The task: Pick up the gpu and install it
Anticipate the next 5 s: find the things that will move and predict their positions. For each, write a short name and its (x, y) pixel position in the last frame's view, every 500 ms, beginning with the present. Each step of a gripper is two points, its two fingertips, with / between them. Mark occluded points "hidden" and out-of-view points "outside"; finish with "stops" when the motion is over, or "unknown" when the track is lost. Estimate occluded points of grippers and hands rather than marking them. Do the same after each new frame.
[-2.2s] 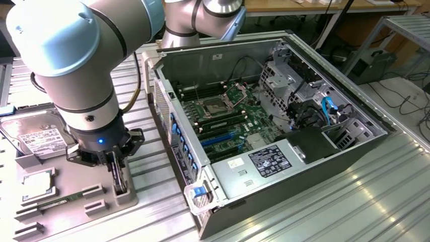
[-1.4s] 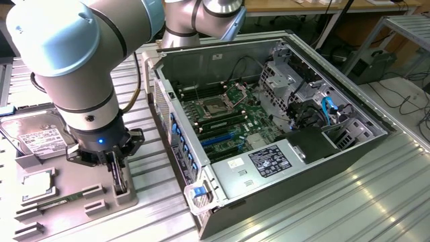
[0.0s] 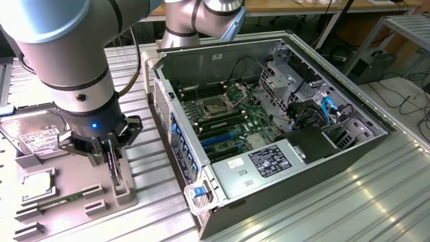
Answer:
graphics card: (114, 163) (112, 159) (111, 157) (111, 156) (110, 154) (109, 152) (108, 150) (108, 149) stops
gripper: (118, 155)/(109, 158) (117, 152)/(107, 155) (116, 150)/(106, 152) (116, 149)/(106, 152) (116, 147)/(106, 150) (115, 145)/(105, 148) (114, 144)/(104, 146) (114, 142)/(103, 145) stops

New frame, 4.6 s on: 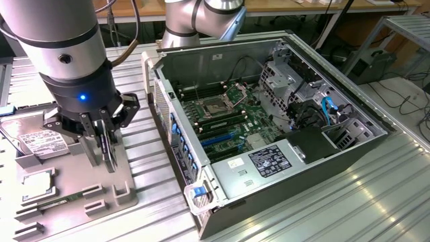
graphics card: (107, 147) (107, 146) (104, 138) (100, 126) (95, 112) (93, 107) (93, 105) (92, 103) (90, 100) (89, 97) (88, 94)
gripper: (113, 140)/(103, 143) (113, 140)/(102, 142) (112, 136)/(101, 139) (108, 124)/(96, 127) (102, 108)/(89, 110) (101, 105)/(88, 108) (101, 104)/(88, 106) (100, 102)/(87, 105) (99, 99)/(86, 102) (99, 97)/(85, 99) (98, 94)/(83, 96)

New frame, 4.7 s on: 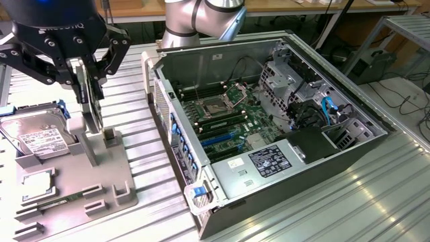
graphics card: (89, 96) (87, 93) (86, 89) (85, 86) (86, 86) (88, 86) (90, 86) (94, 85) (98, 84) (103, 83) (108, 82)
gripper: (98, 96)/(84, 98) (97, 92)/(83, 95) (95, 87)/(81, 90) (95, 86)/(80, 89) (95, 86)/(81, 89) (97, 86)/(83, 88) (99, 85)/(85, 88) (103, 85)/(88, 87) (107, 84)/(92, 87) (111, 83)/(97, 86) (116, 83)/(102, 85)

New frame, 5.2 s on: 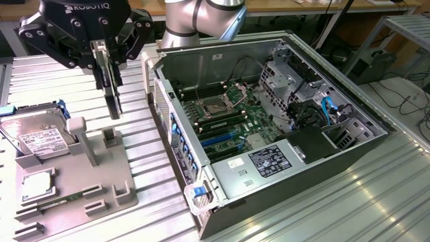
graphics card: (110, 82) (115, 81) (120, 81) (125, 80) (132, 79) (138, 78) (145, 77) (151, 76) (157, 76) (163, 75) (169, 75)
gripper: (118, 82)/(104, 85) (123, 81)/(110, 84) (128, 81)/(114, 83) (132, 80)/(119, 82) (139, 79)/(126, 81) (146, 78)/(133, 80) (151, 77)/(139, 79) (156, 76)/(144, 78) (161, 75)/(149, 77) (166, 75)/(154, 77) (171, 74)/(159, 76)

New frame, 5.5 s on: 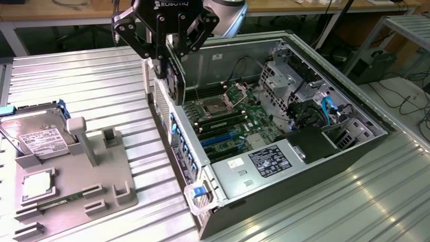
graphics card: (175, 74) (181, 73) (184, 73) (186, 73) (188, 72) (190, 72) (191, 72) (193, 71) (195, 71) (197, 71) (200, 70)
gripper: (176, 73)/(164, 75) (182, 72)/(171, 74) (185, 71)/(174, 73) (187, 71)/(176, 73) (187, 71)/(177, 73) (189, 71)/(178, 73) (190, 70)/(180, 72) (192, 70)/(181, 72) (193, 70)/(182, 72) (195, 70)/(185, 72) (198, 69)/(188, 71)

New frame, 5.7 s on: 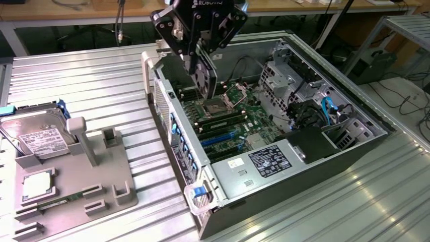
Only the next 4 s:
graphics card: (204, 70) (206, 70) (209, 70) (212, 69) (214, 69) (218, 69) (222, 68) (226, 68) (228, 67)
gripper: (202, 69)/(191, 71) (204, 68)/(194, 70) (207, 68)/(197, 70) (209, 67)/(199, 69) (212, 67)/(202, 69) (214, 67)/(205, 68) (218, 66)/(209, 68) (222, 65)/(213, 67) (225, 65)/(215, 67)

